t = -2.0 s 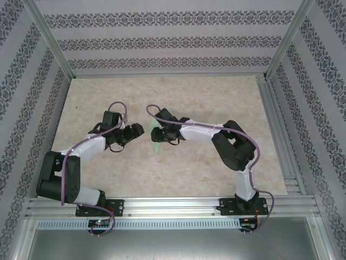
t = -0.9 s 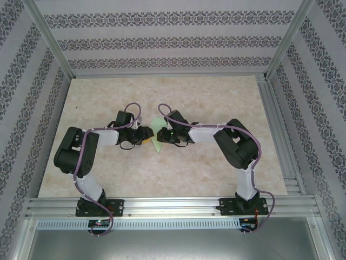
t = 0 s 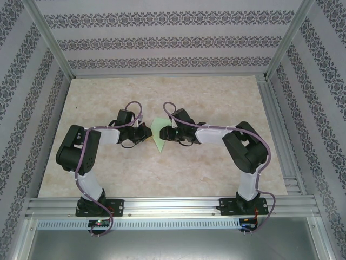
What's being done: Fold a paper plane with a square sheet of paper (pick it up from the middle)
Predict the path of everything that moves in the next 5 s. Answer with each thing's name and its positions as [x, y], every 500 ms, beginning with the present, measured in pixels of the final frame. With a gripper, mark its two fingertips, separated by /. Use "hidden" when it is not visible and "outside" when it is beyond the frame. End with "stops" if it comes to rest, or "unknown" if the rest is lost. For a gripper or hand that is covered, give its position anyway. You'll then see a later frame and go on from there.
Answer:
robot's left gripper: [153, 135]/[153, 135] [157, 134]/[158, 134] [157, 139]/[157, 139] [158, 138]/[158, 138] [158, 138]/[159, 137] [153, 137]/[156, 135] [155, 137]/[155, 137] [155, 137]/[155, 137] [151, 137]/[156, 134] [143, 134]/[152, 128] [151, 136]/[159, 132]
robot's right gripper: [161, 136]/[166, 136] [169, 134]/[181, 131] [163, 149]/[171, 143] [161, 149]/[166, 144] [162, 146]/[164, 144] [165, 148]/[166, 147] [161, 146]/[164, 142] [159, 144]/[161, 141] [161, 142]/[162, 141] [166, 136]/[166, 136] [168, 135]/[168, 135]

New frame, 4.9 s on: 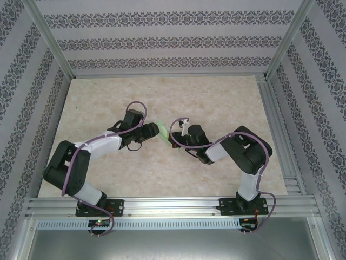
robot's left gripper: [149, 135]/[157, 131] [158, 135]/[164, 133] [161, 134]/[167, 132] [154, 134]/[160, 132] [149, 138]/[153, 137] [152, 140]/[156, 138] [154, 137]/[158, 135] stops
robot's right gripper: [168, 135]/[168, 135] [170, 136]/[170, 136] [170, 137]/[170, 137] [169, 136]/[172, 136] [170, 132]/[175, 131] [166, 142]/[173, 138] [166, 147]/[173, 141] [167, 141]/[169, 140] [166, 138]/[166, 138] [162, 141]/[164, 140] [163, 143]/[163, 143]

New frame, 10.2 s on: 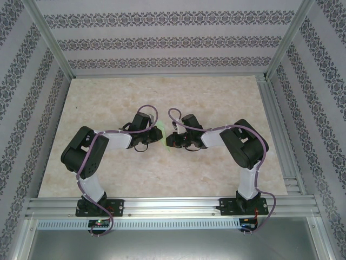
robot's right gripper: [165, 144]/[165, 144] [166, 143]/[166, 143] [166, 143]/[166, 143] [166, 143]/[166, 143] [165, 143]/[166, 143] [166, 145]/[168, 145] [167, 147]/[167, 147] [167, 147]/[167, 147] [167, 147]/[168, 148] [169, 150]/[169, 150] [171, 150]/[173, 151]

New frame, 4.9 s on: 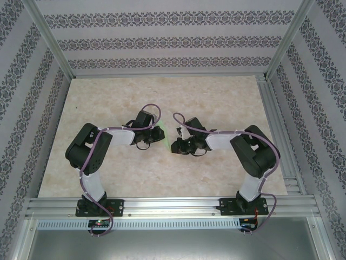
robot's left gripper: [162, 137]/[163, 137] [162, 137]/[163, 137] [162, 137]/[163, 137] [162, 137]/[163, 137] [162, 137]/[163, 137] [162, 137]/[164, 136] [160, 133]/[162, 133] [158, 134]/[160, 133] [157, 133]/[159, 133] [154, 127]/[155, 126] [153, 126]/[155, 125]
robot's right gripper: [171, 152]/[172, 152] [164, 145]/[165, 145] [164, 149]/[166, 149] [168, 152]/[169, 153] [162, 143]/[164, 143] [166, 148]/[167, 148] [166, 148]/[167, 148] [166, 148]/[167, 148] [166, 148]/[167, 148] [166, 148]/[167, 148] [167, 144]/[169, 145]

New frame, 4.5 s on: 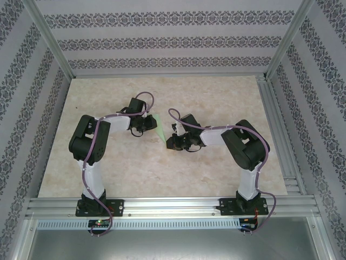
light green folded paper: [159, 128] [160, 129] [161, 129] [162, 131] [164, 133] stops
robot's left gripper: [154, 127]/[155, 126] [153, 126]/[155, 125] [154, 127]/[156, 126] [161, 137]/[163, 136] [161, 137]/[163, 137] [161, 136]/[163, 135] [159, 131]/[160, 131] [158, 131]/[160, 130] [152, 125]/[154, 125] [143, 119]/[145, 118] [165, 138]/[166, 138]
robot's right gripper: [166, 148]/[167, 148] [167, 145]/[169, 145] [161, 133]/[163, 133] [166, 143]/[167, 143] [166, 149]/[167, 149] stops

